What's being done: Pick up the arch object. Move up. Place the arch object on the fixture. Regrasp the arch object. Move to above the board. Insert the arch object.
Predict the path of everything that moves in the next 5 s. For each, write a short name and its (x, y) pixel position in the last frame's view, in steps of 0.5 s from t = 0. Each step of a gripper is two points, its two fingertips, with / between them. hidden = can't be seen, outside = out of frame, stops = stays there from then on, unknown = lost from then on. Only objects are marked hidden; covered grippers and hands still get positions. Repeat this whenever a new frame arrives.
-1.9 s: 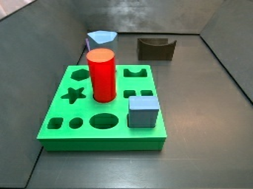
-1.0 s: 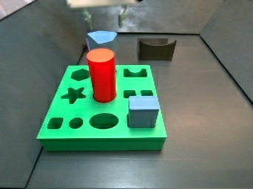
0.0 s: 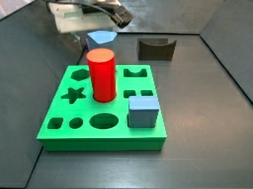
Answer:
purple arch block: (97, 51) (97, 51) (96, 50) (96, 50) (96, 49) (95, 43) (93, 33) (92, 19) (89, 3) (97, 5) (106, 7)
gripper: (107, 47)/(84, 50) (107, 57)/(85, 61) (102, 60)/(92, 62) (102, 59)/(92, 61) (102, 59)/(92, 61) (102, 50)/(91, 52) (101, 39)/(90, 41) (100, 24)/(88, 27) (98, 8)/(85, 10) (103, 11)/(90, 11) (115, 14)/(103, 14)

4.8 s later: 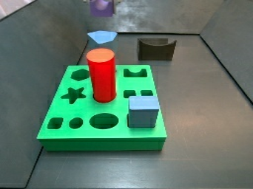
purple arch block: (101, 6) (113, 8) (125, 6) (135, 4) (143, 6) (152, 9) (159, 14) (158, 32) (157, 39) stops
gripper: (111, 13)/(98, 13) (122, 16)/(110, 16) (133, 14)/(121, 14) (143, 9)/(130, 10) (153, 8)/(140, 8) (162, 8)/(148, 7) (169, 12)/(156, 11) (166, 32)/(154, 31) (172, 40)/(147, 39) (178, 21)/(150, 20) (184, 1)/(153, 1)

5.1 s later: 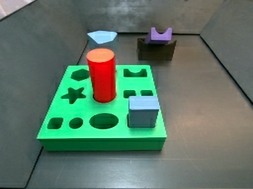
purple arch block: (157, 40) (157, 40) (157, 40) (157, 40) (157, 40) (157, 40) (157, 40) (157, 40) (157, 40) (156, 39) (155, 26)
gripper: outside outside outside outside outside outside outside (180, 3)/(152, 2) (176, 25)/(150, 25) (166, 37)/(155, 38) (165, 22)/(153, 22)

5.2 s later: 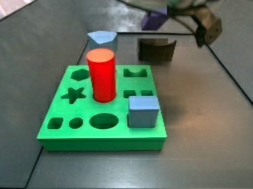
purple arch block: (155, 17) (154, 2) hidden hidden hidden (130, 1) (127, 2) (139, 15) (147, 28) (140, 42) (136, 47)
gripper: (165, 14)/(152, 14) outside outside outside outside outside outside outside (160, 11)/(141, 10) (150, 28)/(133, 28) (147, 43)/(131, 43)

